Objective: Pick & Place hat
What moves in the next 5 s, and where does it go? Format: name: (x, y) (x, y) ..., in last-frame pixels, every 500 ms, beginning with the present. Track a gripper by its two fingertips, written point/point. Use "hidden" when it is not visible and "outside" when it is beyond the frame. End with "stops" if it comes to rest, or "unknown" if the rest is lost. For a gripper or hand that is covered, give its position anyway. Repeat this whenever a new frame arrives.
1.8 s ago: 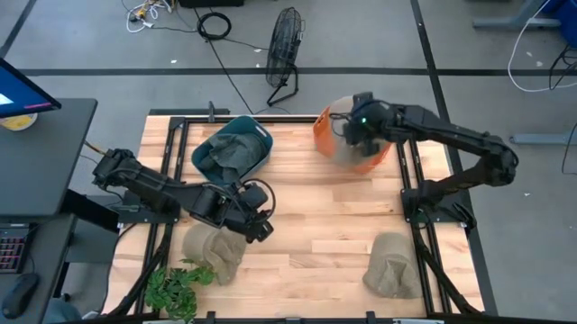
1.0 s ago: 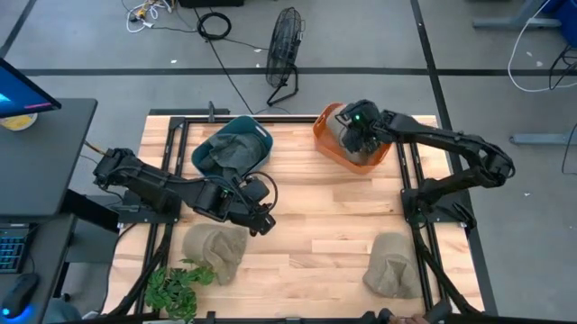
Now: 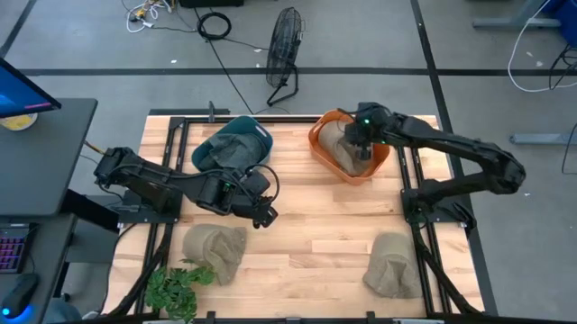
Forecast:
beige bucket hat: (392, 267) (392, 267) (392, 267) (392, 267) (393, 267) (395, 265) (373, 213) (357, 156) (349, 141) (351, 147) (354, 148)
robot's right gripper: (349, 135)/(349, 126) (364, 193)/(363, 185) (384, 242)/(382, 233) (394, 272)/(389, 257) (395, 266)/(391, 252) (394, 258)/(394, 257) (375, 211)/(375, 211) (370, 150)/(370, 150) (355, 137)/(355, 137) (357, 153)/(357, 153) (354, 153)/(350, 149)

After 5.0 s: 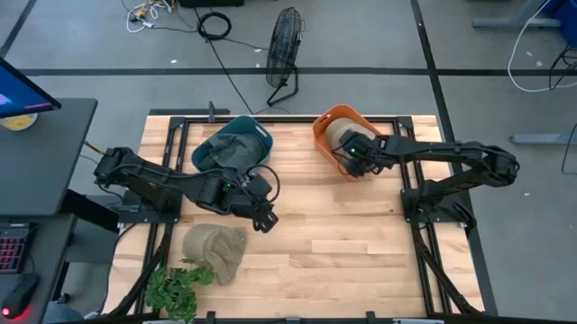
beige bucket hat: (215, 251) (215, 251) (215, 251) (213, 250) (209, 249) (248, 242) (285, 233) (292, 227) (310, 198) (335, 158) (350, 147)
robot's left gripper: (267, 197)/(273, 205) (251, 220)/(257, 227) (217, 226)/(226, 232) (202, 237)/(211, 243) (205, 240)/(212, 244) (244, 240)/(244, 240) (280, 223)/(280, 224) (287, 218)/(287, 220) (283, 207)/(286, 213) (281, 200)/(285, 207) (281, 194)/(286, 201)
robot's right gripper: (354, 153)/(350, 149) (347, 161)/(344, 155) (325, 190)/(323, 182) (326, 205)/(323, 192) (308, 208)/(306, 194) (285, 225)/(280, 213) (284, 231)/(279, 219) (289, 221)/(287, 216) (305, 195)/(305, 195) (343, 138)/(343, 138) (352, 133)/(352, 133)

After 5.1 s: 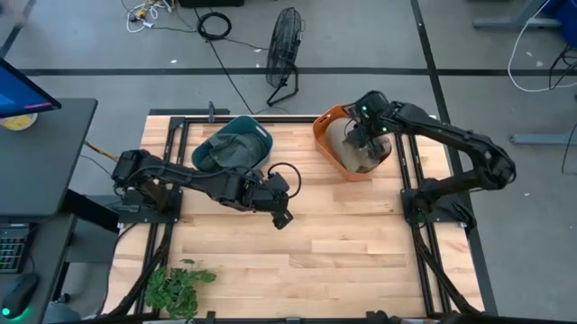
robot's left gripper: (281, 194)/(286, 201) (281, 192)/(286, 199) (279, 187)/(284, 194) (260, 159)/(265, 167) (228, 164)/(234, 171) (216, 167)/(220, 172) (211, 163)/(213, 168) (211, 162)/(212, 166) (218, 166)/(219, 170) (223, 170)/(224, 175) (223, 171)/(225, 176)
robot's right gripper: (352, 136)/(352, 136) (346, 138)/(345, 134) (357, 141)/(357, 132) (375, 149)/(374, 140) (382, 153)/(380, 145) (385, 153)/(384, 144) (391, 156)/(390, 148) (385, 170)/(384, 162) (373, 174)/(371, 168) (366, 177)/(364, 172) (362, 180)/(361, 175)

